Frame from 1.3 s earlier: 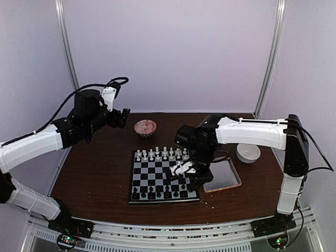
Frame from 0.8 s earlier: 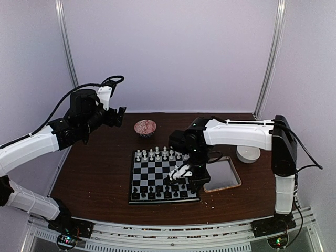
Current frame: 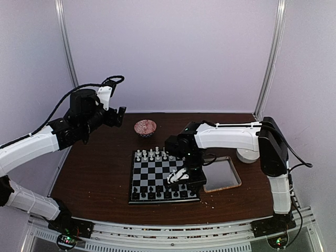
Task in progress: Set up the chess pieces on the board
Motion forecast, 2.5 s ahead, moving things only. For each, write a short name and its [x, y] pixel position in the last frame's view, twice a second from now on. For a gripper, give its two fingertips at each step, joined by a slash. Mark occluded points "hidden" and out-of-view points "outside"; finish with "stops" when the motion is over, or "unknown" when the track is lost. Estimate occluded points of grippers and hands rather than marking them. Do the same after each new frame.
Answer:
robot's left gripper: [104, 101]/[125, 108] [104, 101]/[125, 108] [104, 101]/[125, 108] [104, 101]/[125, 109] [101, 102]/[122, 110] [75, 105]/[97, 106]
robot's right gripper: [195, 193]/[195, 192] [195, 192]/[194, 190] [195, 194]/[194, 190] [195, 194]/[194, 190] [208, 156]/[207, 146] [245, 110]/[262, 104]

